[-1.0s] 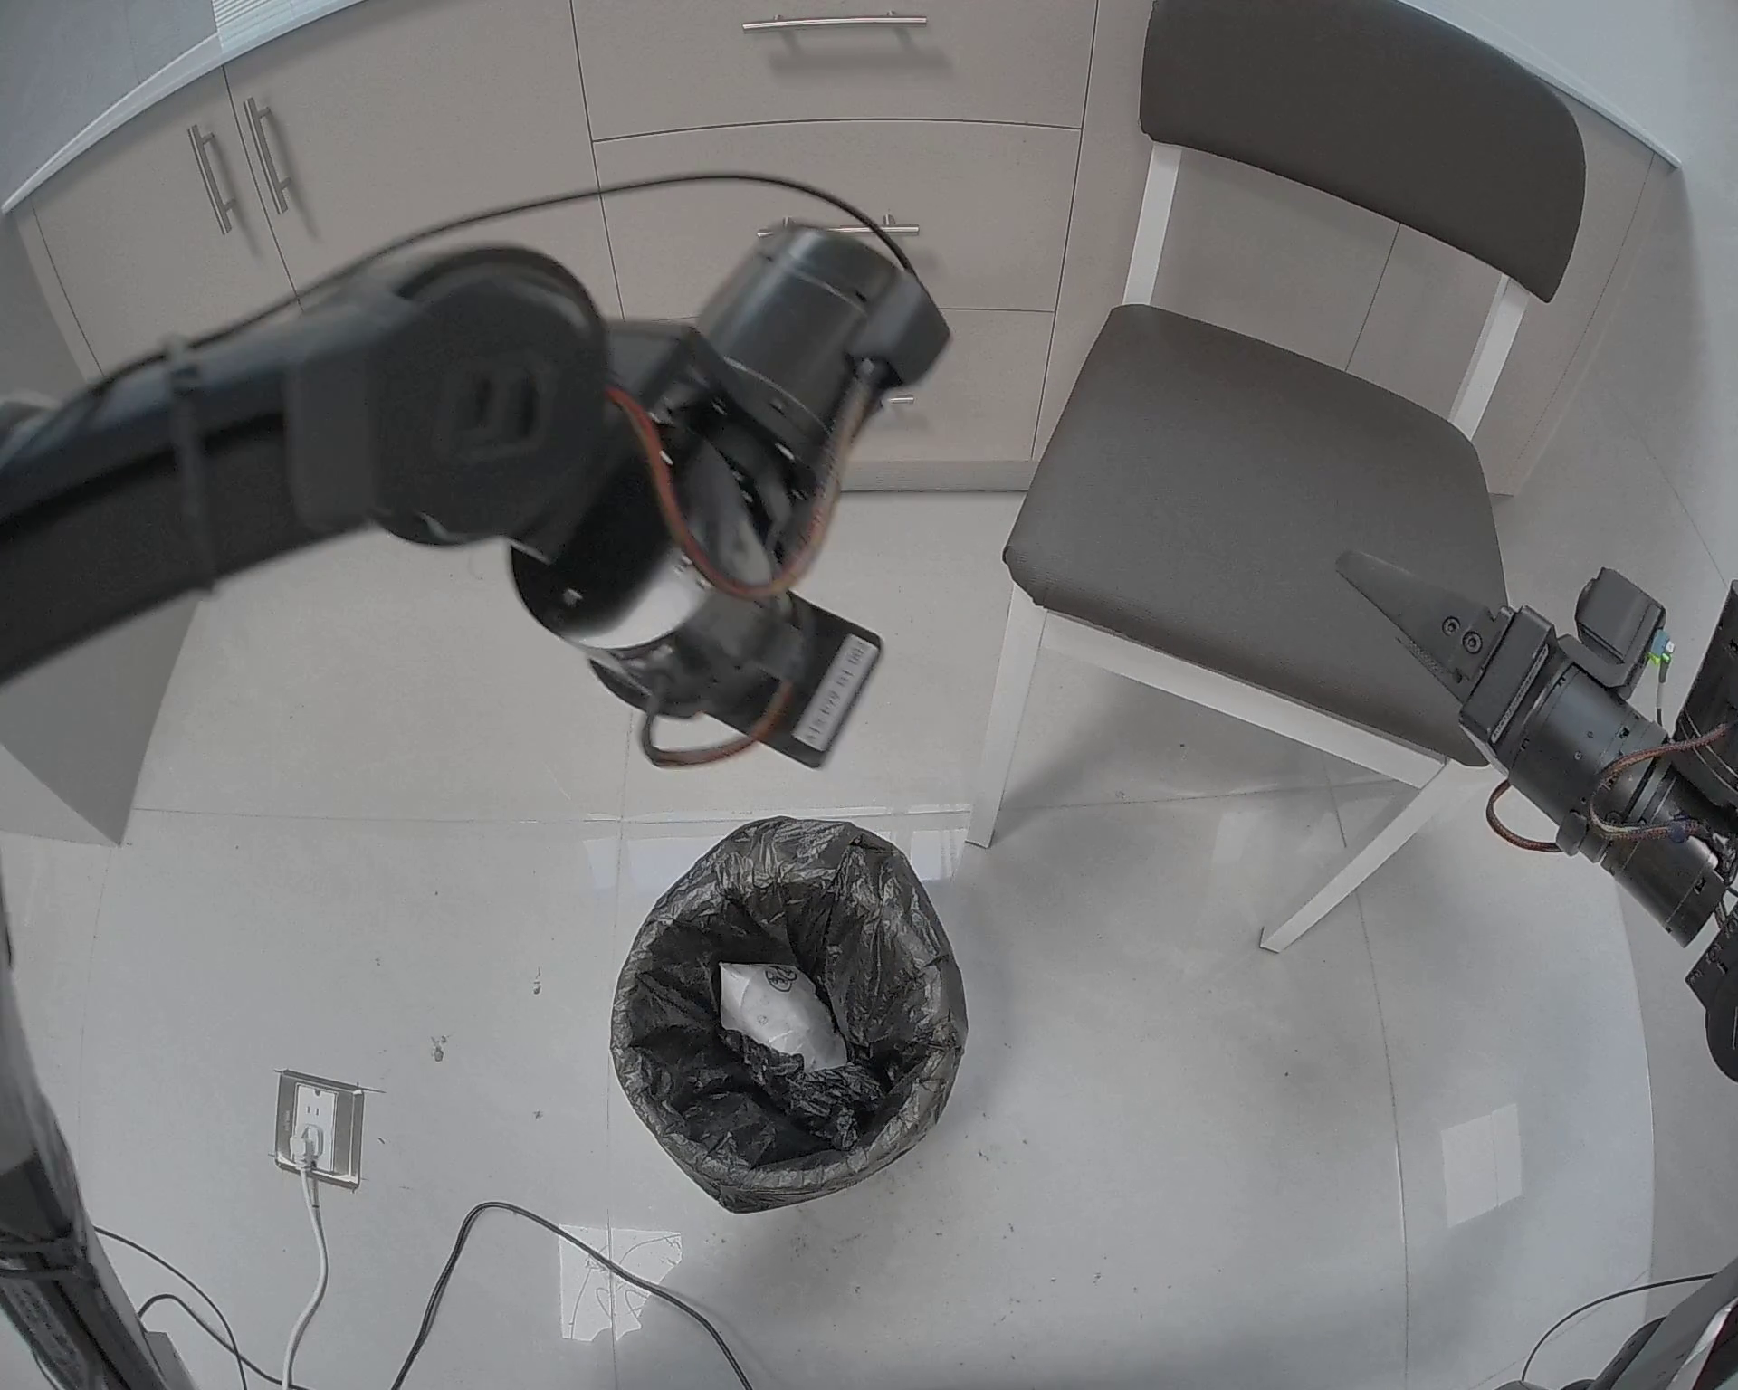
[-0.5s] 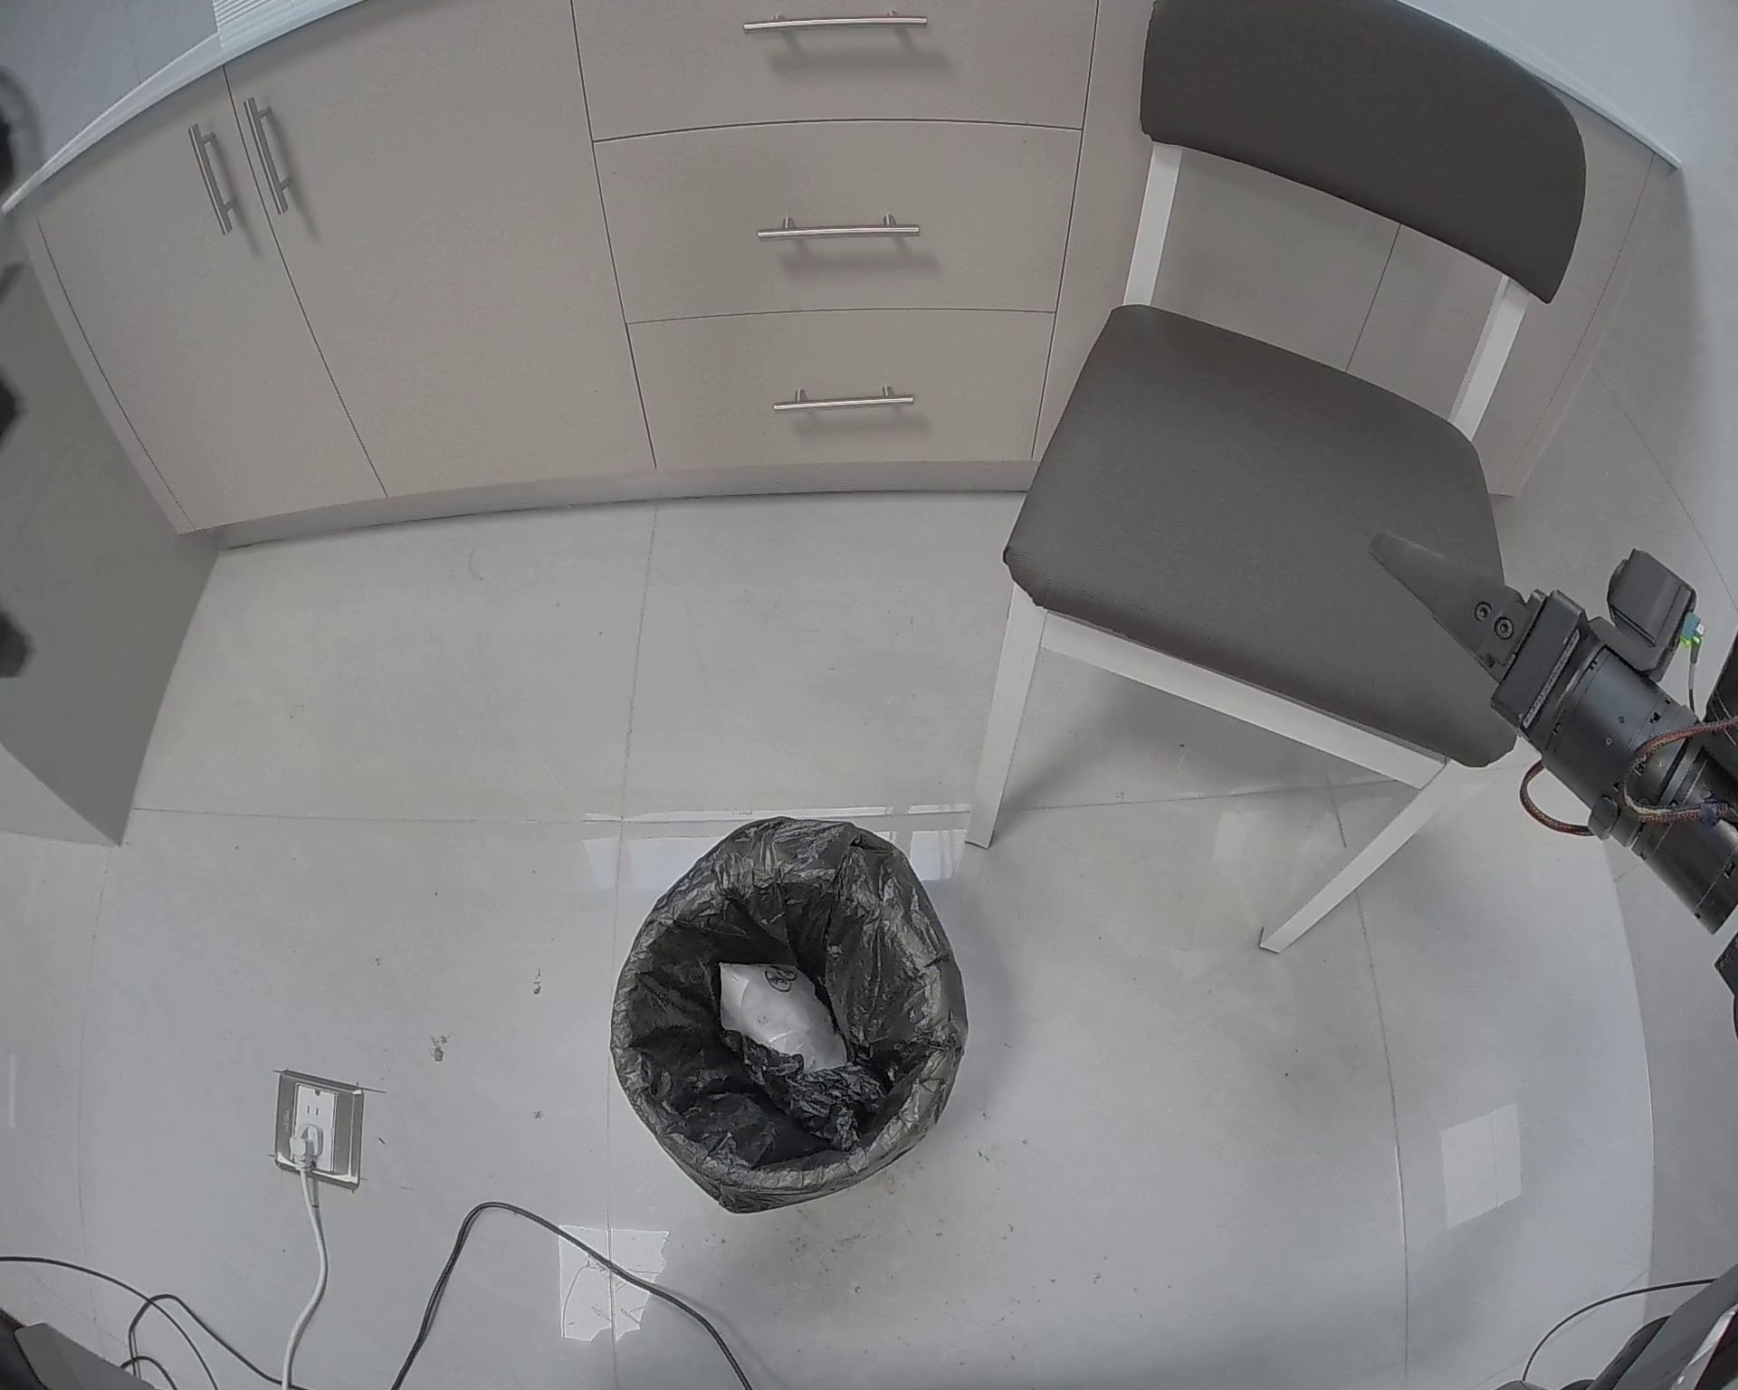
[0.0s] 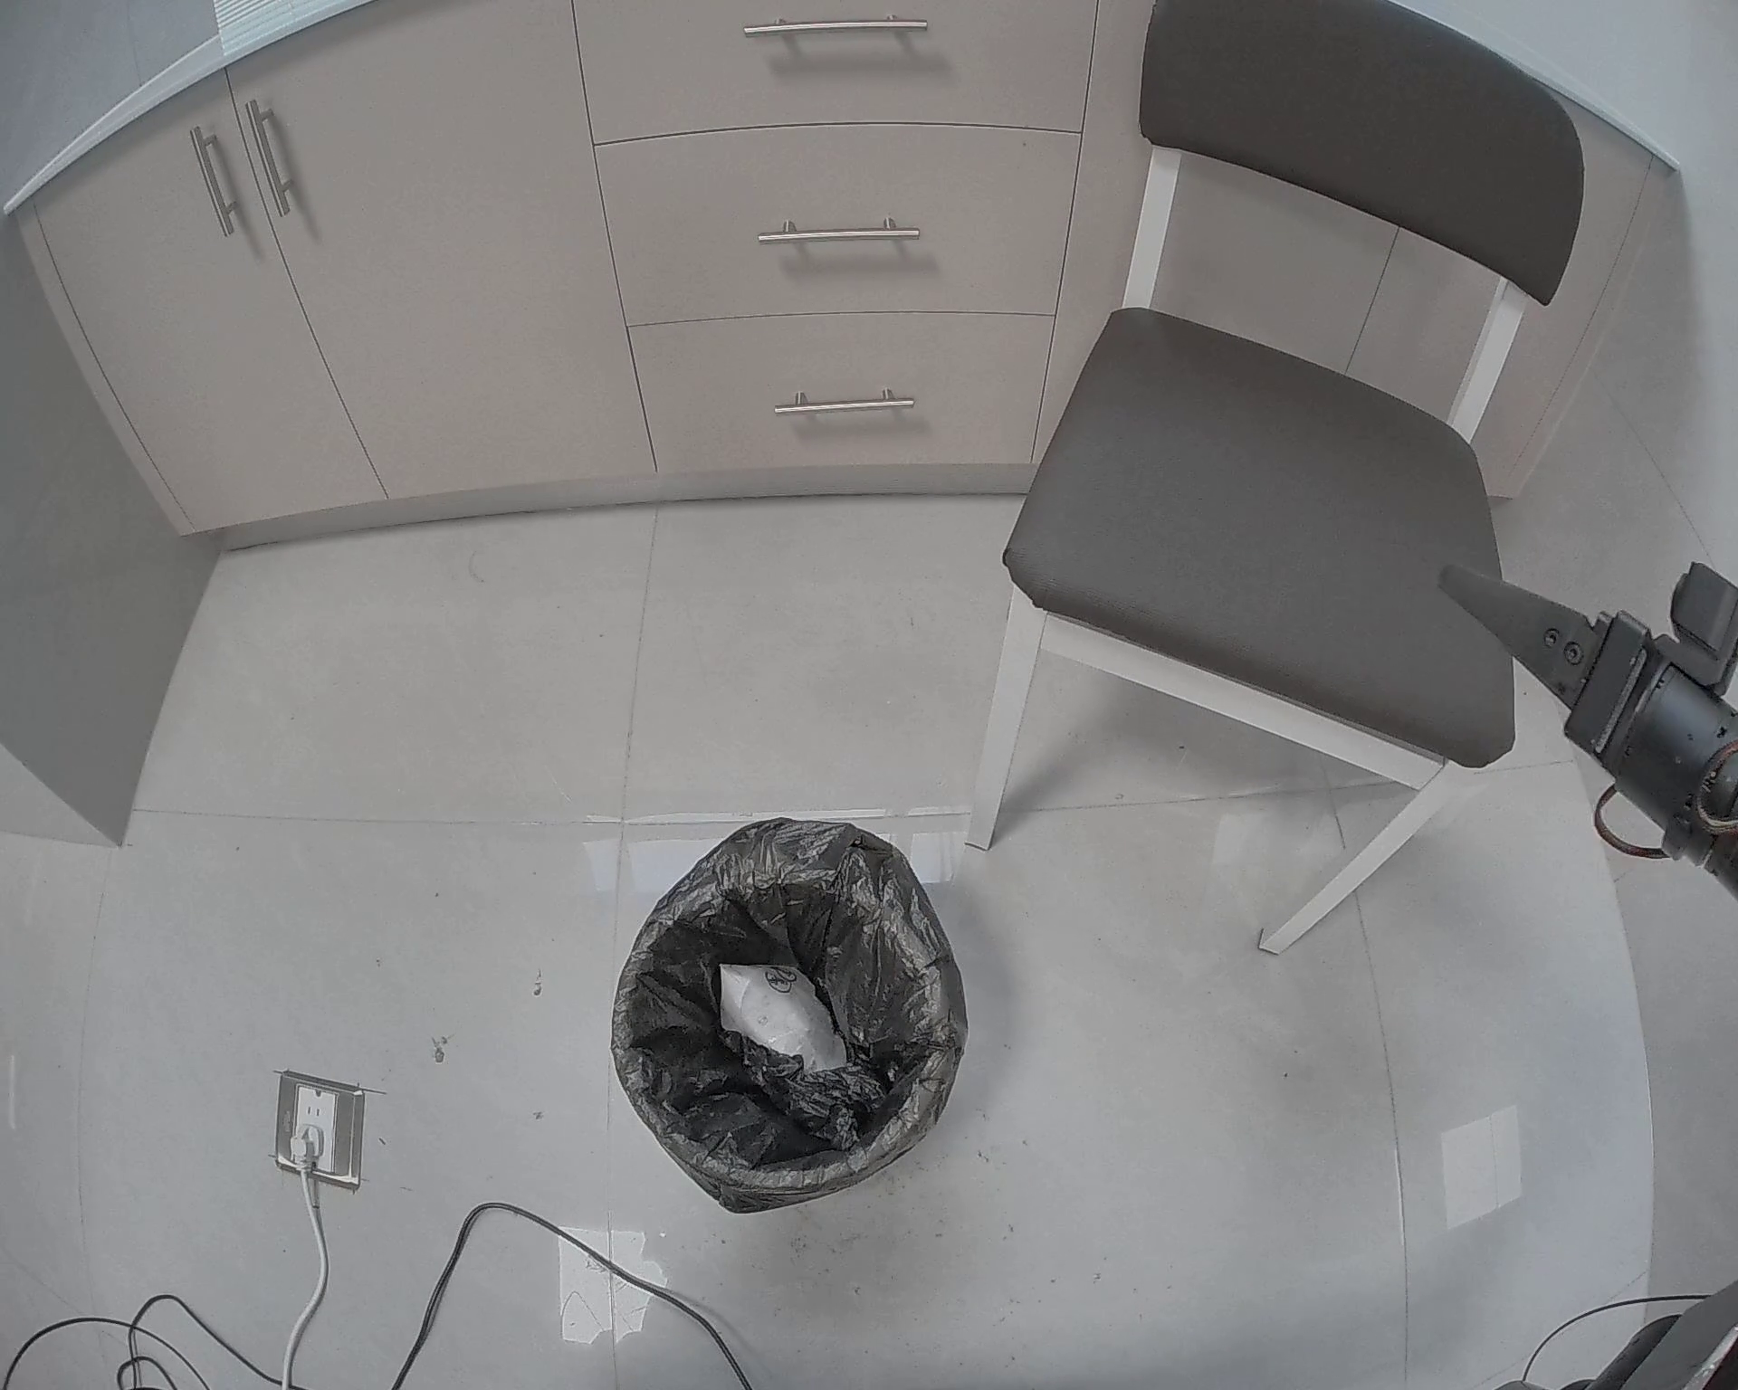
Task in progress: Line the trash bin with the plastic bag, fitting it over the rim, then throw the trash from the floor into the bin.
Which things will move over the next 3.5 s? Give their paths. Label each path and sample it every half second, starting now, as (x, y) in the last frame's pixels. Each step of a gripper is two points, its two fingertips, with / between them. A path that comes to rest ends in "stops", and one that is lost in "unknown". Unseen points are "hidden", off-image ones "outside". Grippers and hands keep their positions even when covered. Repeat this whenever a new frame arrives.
robot's left gripper: outside outside outside (4, 1132)/(9, 1133) (98, 1184)/(103, 1186) (127, 1193)/(133, 1196) stops
robot's right gripper: (1452, 571)/(1514, 632) (1690, 705)/(1723, 746) outside outside outside outside outside (1717, 1112)/outside

